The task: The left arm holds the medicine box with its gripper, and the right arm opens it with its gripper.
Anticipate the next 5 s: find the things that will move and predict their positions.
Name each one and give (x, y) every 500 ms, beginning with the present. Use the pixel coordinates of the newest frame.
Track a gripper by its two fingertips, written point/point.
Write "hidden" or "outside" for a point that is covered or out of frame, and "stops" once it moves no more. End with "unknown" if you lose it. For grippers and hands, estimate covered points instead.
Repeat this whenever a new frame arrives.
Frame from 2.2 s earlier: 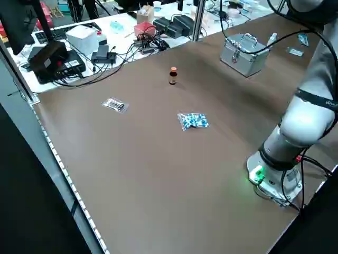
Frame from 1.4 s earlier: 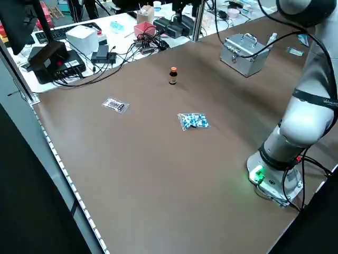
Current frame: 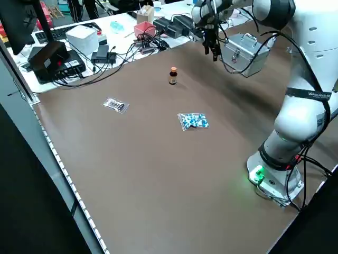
black robot gripper: (207, 54)/(215, 61) (215, 56)/(225, 62) (223, 58)/(234, 63) (227, 56)/(239, 62) (231, 55)/(243, 60) (233, 55)/(241, 59) (234, 56)/(240, 58) stops

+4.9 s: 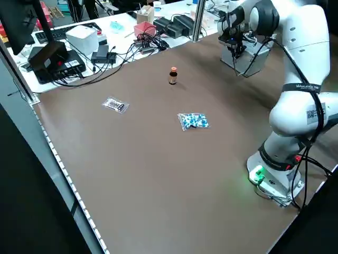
silver metal medicine box: (245, 55) (245, 54) (245, 54) (245, 54) (245, 53) (246, 52) (246, 50) (247, 49) (248, 48) stops

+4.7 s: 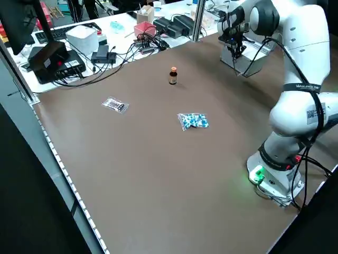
black robot gripper: (235, 56)/(238, 58) (235, 56)/(238, 58) (235, 56)/(238, 58) (235, 56)/(238, 58) (232, 55)/(240, 59) (230, 55)/(241, 59) (226, 49)/(238, 55) (215, 40)/(226, 44) (198, 31)/(210, 31) (185, 23)/(197, 20) (185, 18)/(199, 15)

